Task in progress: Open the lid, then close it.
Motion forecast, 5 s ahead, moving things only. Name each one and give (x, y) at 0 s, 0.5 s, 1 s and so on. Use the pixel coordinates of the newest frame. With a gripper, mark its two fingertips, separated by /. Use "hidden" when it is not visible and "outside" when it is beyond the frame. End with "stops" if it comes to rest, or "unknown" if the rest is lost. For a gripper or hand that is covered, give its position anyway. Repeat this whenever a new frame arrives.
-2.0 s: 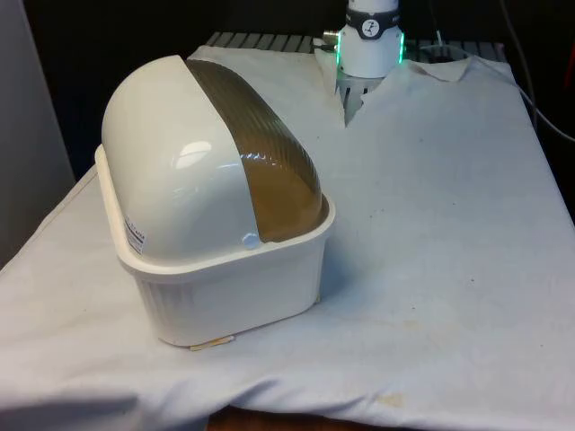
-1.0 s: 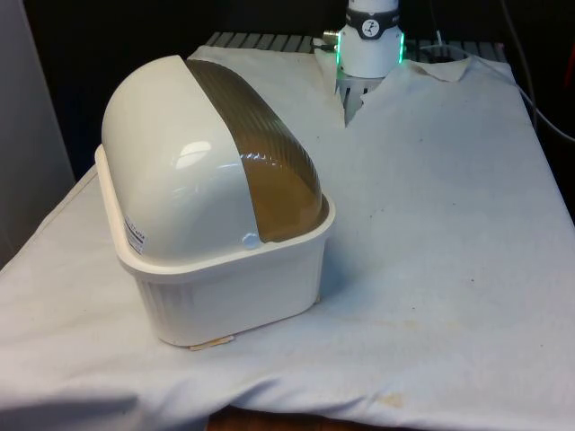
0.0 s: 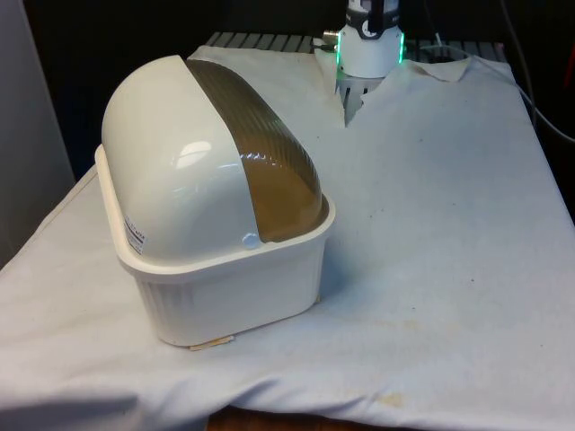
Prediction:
black robot gripper: (371, 31)/(377, 32) (367, 51)/(374, 52) (366, 58)/(373, 59) (360, 61)/(368, 62) (349, 62)/(357, 65) (359, 82)/(367, 84) (353, 88)/(361, 91) (350, 104)/(357, 108) (348, 122)/(354, 127) (334, 132)/(341, 137) (326, 141)/(332, 147)

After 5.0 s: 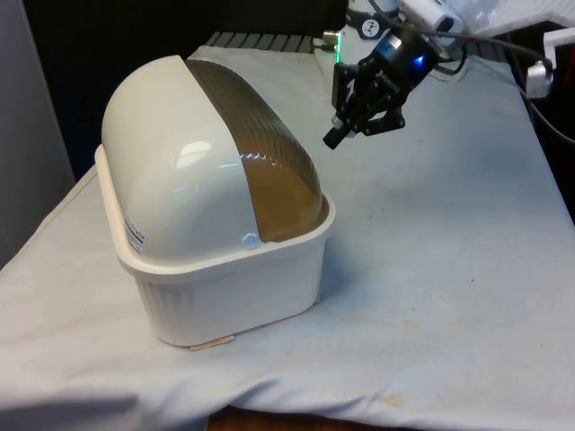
translucent brown lid: (264, 153) (264, 153) (264, 153) (264, 153) (261, 153) (259, 152) (256, 150) (248, 145) (240, 141) (235, 139) (230, 137)
black robot gripper: (326, 141)/(332, 147) (318, 147)/(323, 153) (308, 152)/(313, 157) (301, 150)/(305, 155) (295, 148)/(299, 154) (290, 143)/(295, 148) (284, 133)/(288, 139) (268, 117)/(273, 122) (250, 94)/(254, 99) (235, 78)/(240, 83) (221, 64)/(226, 69)

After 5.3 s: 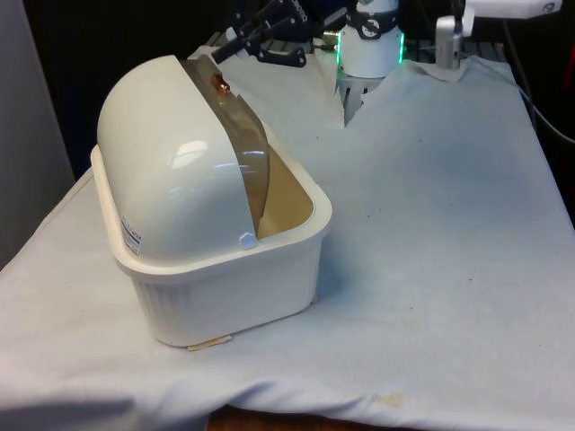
translucent brown lid: (227, 136) (225, 136) (222, 136) (220, 136) (218, 136) (218, 136) (219, 136) (223, 136) (227, 137) (235, 139) (247, 146)
black robot gripper: (213, 56)/(217, 61) (184, 34)/(189, 41) (176, 32)/(180, 39) (185, 51)/(190, 57) (181, 66)/(187, 72) (180, 72)/(186, 77) (189, 82)/(195, 87) (202, 84)/(208, 89) (215, 85)/(221, 91) (232, 93)/(239, 98) (258, 109)/(264, 113)

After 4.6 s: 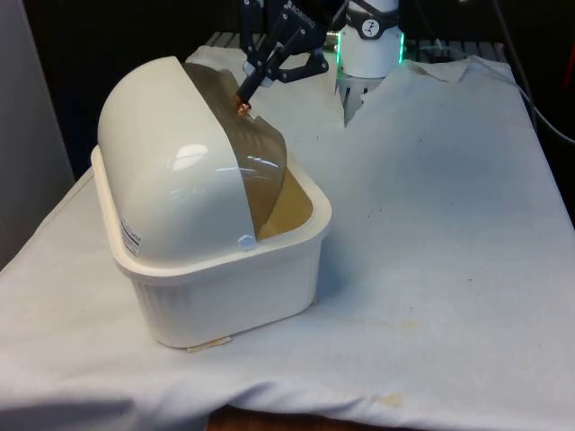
translucent brown lid: (237, 140) (249, 147) (258, 152) stops
black robot gripper: (237, 96)/(243, 101) (263, 112)/(269, 117) (287, 119)/(294, 122) (312, 120)/(319, 124) (339, 124)/(346, 127) (362, 129)/(370, 131) (376, 132)/(384, 134) (382, 133)/(388, 134) (385, 132)/(391, 132) (387, 126)/(393, 126) (387, 119)/(394, 120)

